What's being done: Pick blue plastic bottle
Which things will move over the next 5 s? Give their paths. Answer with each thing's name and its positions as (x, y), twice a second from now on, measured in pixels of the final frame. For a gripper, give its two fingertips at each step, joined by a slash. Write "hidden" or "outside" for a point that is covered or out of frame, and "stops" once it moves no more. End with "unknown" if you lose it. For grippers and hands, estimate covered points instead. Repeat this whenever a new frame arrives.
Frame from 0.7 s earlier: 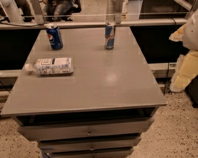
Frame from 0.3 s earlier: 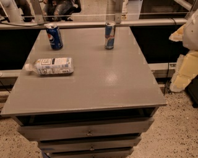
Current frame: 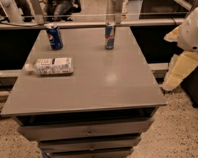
clear plastic bottle with blue-white label: (51, 66) (51, 66) (51, 66) (51, 66) (51, 66) (51, 66) (51, 66) (50, 66) (48, 64) (55, 60) (64, 56)
robot gripper: (165, 38)/(166, 88) (134, 39)/(131, 84) (114, 39)/(109, 82) (103, 37)/(95, 78) (99, 34)/(88, 72) (88, 37)/(76, 70) (77, 42)/(66, 71) (67, 48)/(59, 70) (62, 53)/(57, 67) (67, 49)/(61, 63) (75, 44)/(70, 58)

